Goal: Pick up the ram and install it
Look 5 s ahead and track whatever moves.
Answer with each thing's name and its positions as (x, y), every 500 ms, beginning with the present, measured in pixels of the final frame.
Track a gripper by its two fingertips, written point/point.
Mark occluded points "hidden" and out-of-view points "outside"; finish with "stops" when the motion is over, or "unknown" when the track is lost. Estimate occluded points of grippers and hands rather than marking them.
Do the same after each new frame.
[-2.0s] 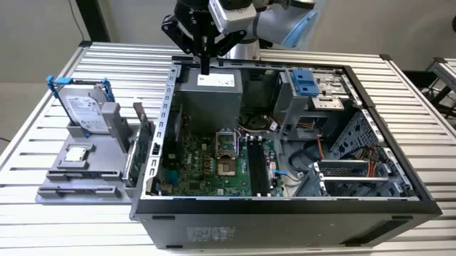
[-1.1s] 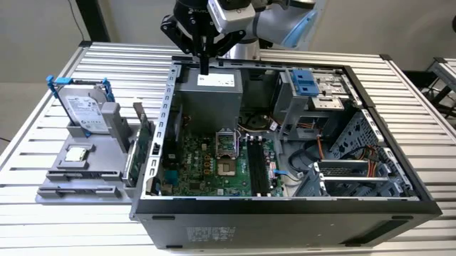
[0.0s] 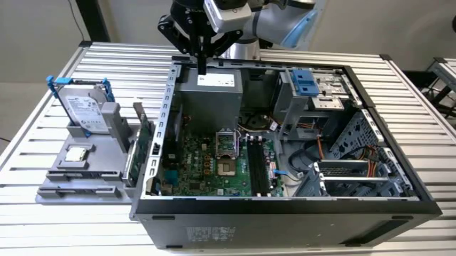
gripper: (203, 73)/(203, 73) (200, 72)/(200, 72) (196, 72)/(196, 72) (192, 72)/(192, 72) (187, 72)/(187, 72) (182, 72)/(182, 72) (176, 72)/(176, 72) (170, 72)/(170, 72) (163, 72)/(163, 72) (157, 72)/(157, 72) (151, 71)/(151, 71)

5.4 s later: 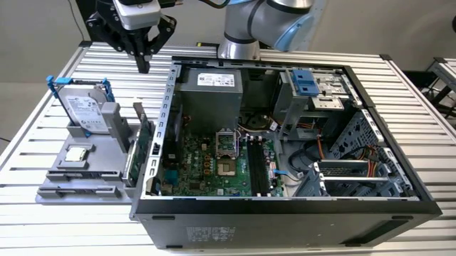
gripper: (146, 71)/(146, 71) (140, 71)/(140, 71) (133, 71)/(133, 71) (126, 71)/(126, 71) (118, 71)/(118, 71) (110, 71)/(110, 71) (102, 70)/(102, 70) (94, 70)/(94, 70) (86, 70)/(86, 70) (78, 70)/(78, 70) (71, 70)/(71, 70)

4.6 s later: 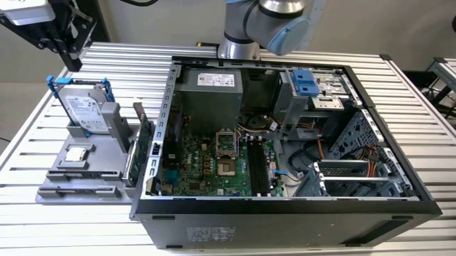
gripper: (77, 70)/(77, 70) (70, 70)/(70, 70) (65, 70)/(65, 70) (60, 69)/(60, 69) (55, 69)/(55, 69) (50, 68)/(50, 68) (47, 68)/(47, 68) stops

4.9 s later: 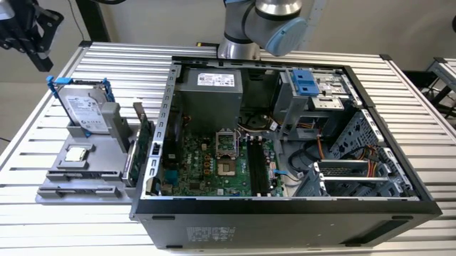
gripper: (46, 70)/(46, 70) (45, 71)/(45, 71) (45, 71)/(45, 71) (44, 72)/(44, 72) (44, 73)/(44, 73) (43, 73)/(43, 73) (43, 73)/(43, 73) (43, 74)/(43, 74) (43, 74)/(43, 74) (42, 75)/(42, 75) (39, 79)/(39, 79)

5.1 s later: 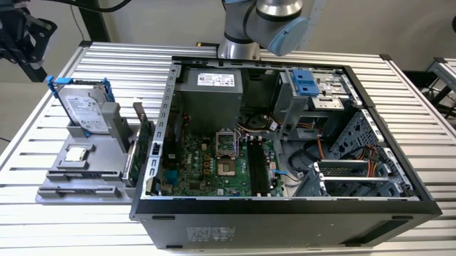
gripper: (39, 80)/(39, 80) (41, 83)/(41, 83) (40, 89)/(40, 89) (37, 94)/(37, 94) (35, 100)/(35, 100) (35, 104)/(35, 104) (32, 109)/(32, 109) (30, 114)/(30, 114) stops

